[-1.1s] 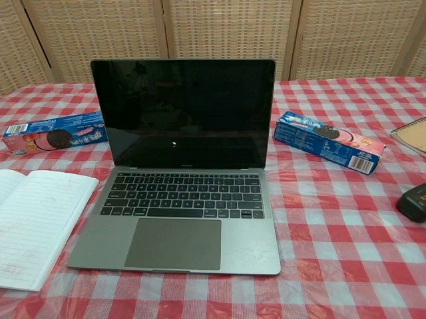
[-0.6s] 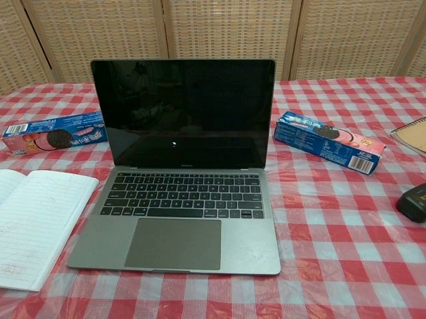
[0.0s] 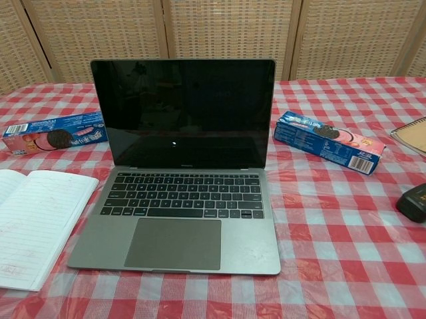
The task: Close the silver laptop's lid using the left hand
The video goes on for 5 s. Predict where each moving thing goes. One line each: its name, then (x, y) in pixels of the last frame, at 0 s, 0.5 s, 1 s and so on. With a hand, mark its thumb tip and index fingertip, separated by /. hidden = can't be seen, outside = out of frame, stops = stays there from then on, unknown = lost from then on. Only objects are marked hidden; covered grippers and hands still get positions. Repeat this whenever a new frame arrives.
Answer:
silver laptop: (179, 167) (179, 167) (179, 167) (179, 167) (179, 167) (179, 168) (177, 171) (176, 175) (174, 189) (172, 206) (172, 220)
left robot hand: outside outside outside (104, 4)/(149, 15) (141, 27)/(174, 50) (156, 36)/(184, 63) (148, 35)/(178, 68) (133, 37)/(170, 77) (116, 62)/(158, 104) (101, 96)/(147, 138) (104, 143)/(145, 184)

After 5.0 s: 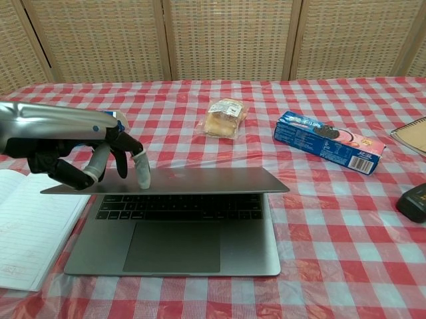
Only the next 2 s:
left robot hand: (104, 146)/(145, 187) (112, 181)/(148, 221) (115, 207)/(147, 244) (118, 199)/(155, 231) (119, 166)/(169, 192)

